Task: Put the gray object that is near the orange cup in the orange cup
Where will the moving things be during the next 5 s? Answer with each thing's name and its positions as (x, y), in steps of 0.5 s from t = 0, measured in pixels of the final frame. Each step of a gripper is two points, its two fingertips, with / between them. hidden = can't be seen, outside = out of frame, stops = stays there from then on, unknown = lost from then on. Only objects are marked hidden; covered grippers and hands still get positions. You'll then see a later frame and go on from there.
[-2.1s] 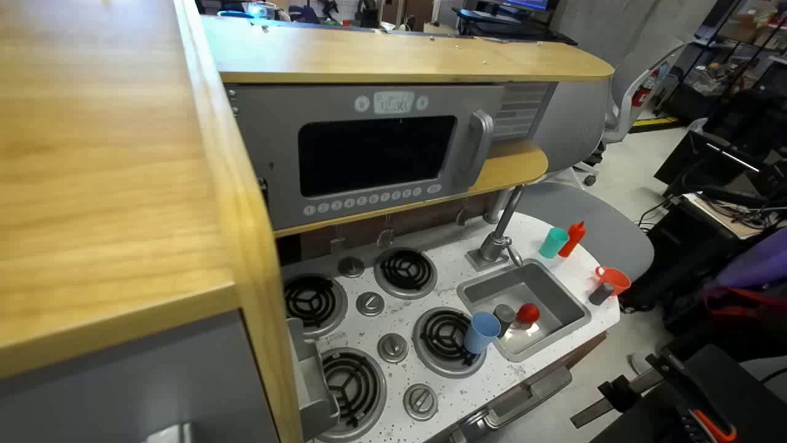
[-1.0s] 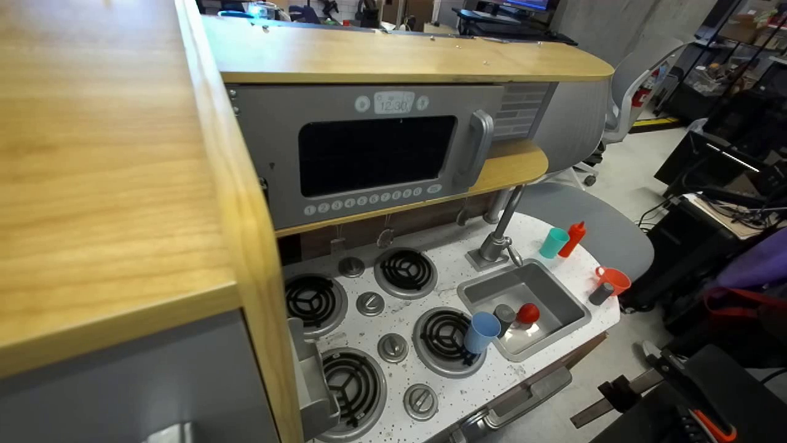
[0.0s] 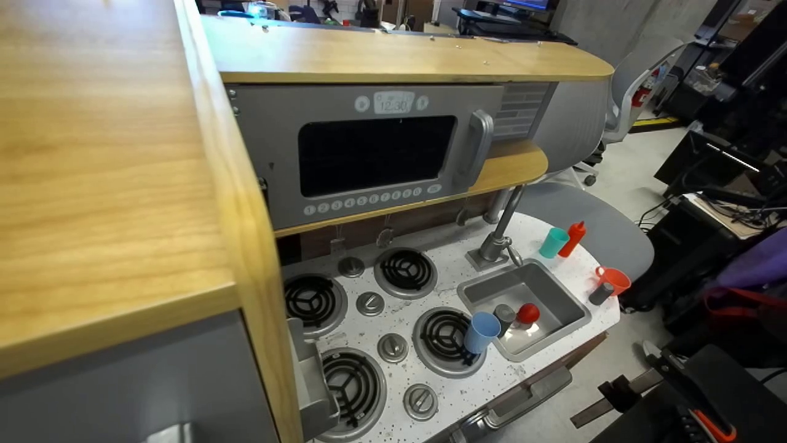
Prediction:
gripper: (740, 126)/(703, 125) (691, 178)/(653, 181) (659, 210)/(625, 218) (651, 241)/(623, 255) (651, 259)/(627, 277) (642, 273)/(621, 293) (621, 274)/(603, 296) (619, 276)/(602, 300) (617, 279)/(600, 302) (616, 279)/(599, 301) (610, 288)/(602, 298)

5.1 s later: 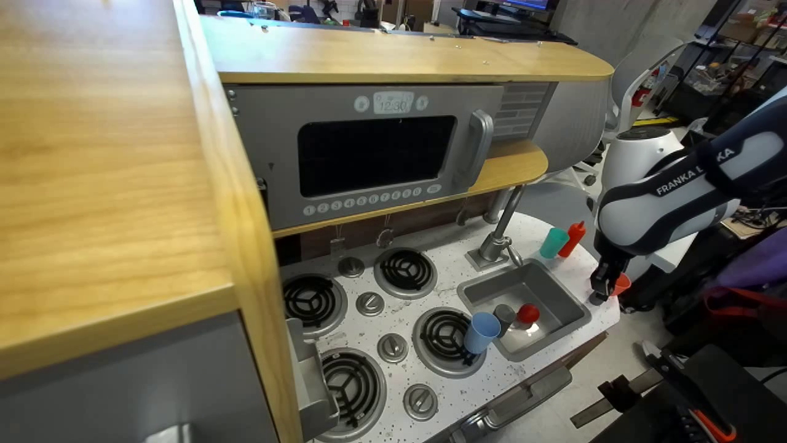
small gray cylinder: (601, 293) (613, 273) (624, 254) (629, 259) (631, 267) (638, 272) (615, 265) (613, 261) (623, 265) (615, 272) (609, 276)
gripper: (609, 289)/(603, 297) (608, 265)/(601, 272) (633, 248)/(624, 252) (642, 254)/(629, 257) (640, 266)/(627, 267) (648, 270)/(634, 271) (620, 263)/(607, 264) (624, 261)/(611, 261) (634, 263)/(621, 263) (625, 271)/(612, 272) (629, 264)/(599, 266)

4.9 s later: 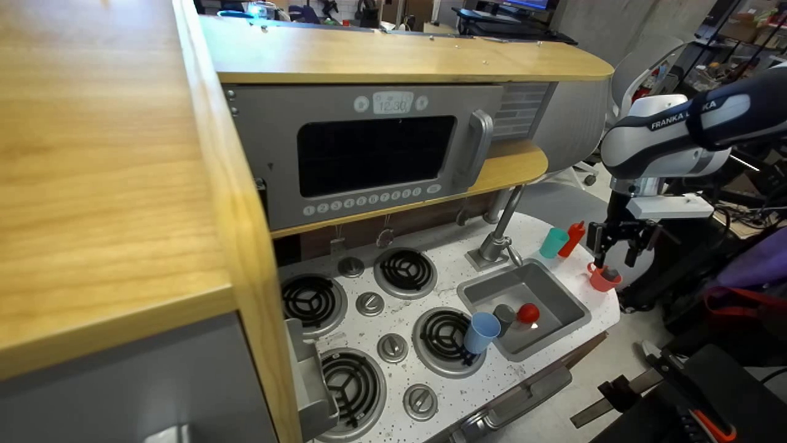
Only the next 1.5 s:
gripper: (629, 265)/(601, 267) (622, 251)/(588, 255) (616, 220)/(584, 228) (641, 230)/(608, 237)

